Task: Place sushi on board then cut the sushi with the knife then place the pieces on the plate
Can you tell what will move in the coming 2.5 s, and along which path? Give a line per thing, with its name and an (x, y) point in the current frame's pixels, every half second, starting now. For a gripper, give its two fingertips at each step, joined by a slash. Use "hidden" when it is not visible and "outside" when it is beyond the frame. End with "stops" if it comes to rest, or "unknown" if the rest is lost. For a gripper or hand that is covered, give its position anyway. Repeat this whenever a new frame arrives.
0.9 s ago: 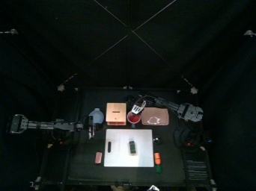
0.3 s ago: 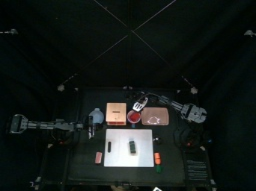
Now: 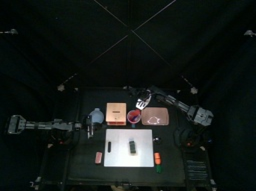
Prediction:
red plastic knife: (137, 112) (138, 112) (139, 120) (137, 125) (136, 131) (135, 136)
left gripper: (102, 127)/(102, 125) (105, 126)/(105, 124) (107, 125)/(107, 122) (113, 130)/(113, 125) (119, 136)/(119, 128) (125, 141)/(124, 131)
right gripper: (141, 110)/(139, 108) (145, 111)/(144, 109) (147, 121)/(147, 119) (145, 126)/(145, 124) (143, 131)/(143, 130) (142, 136)/(142, 135)

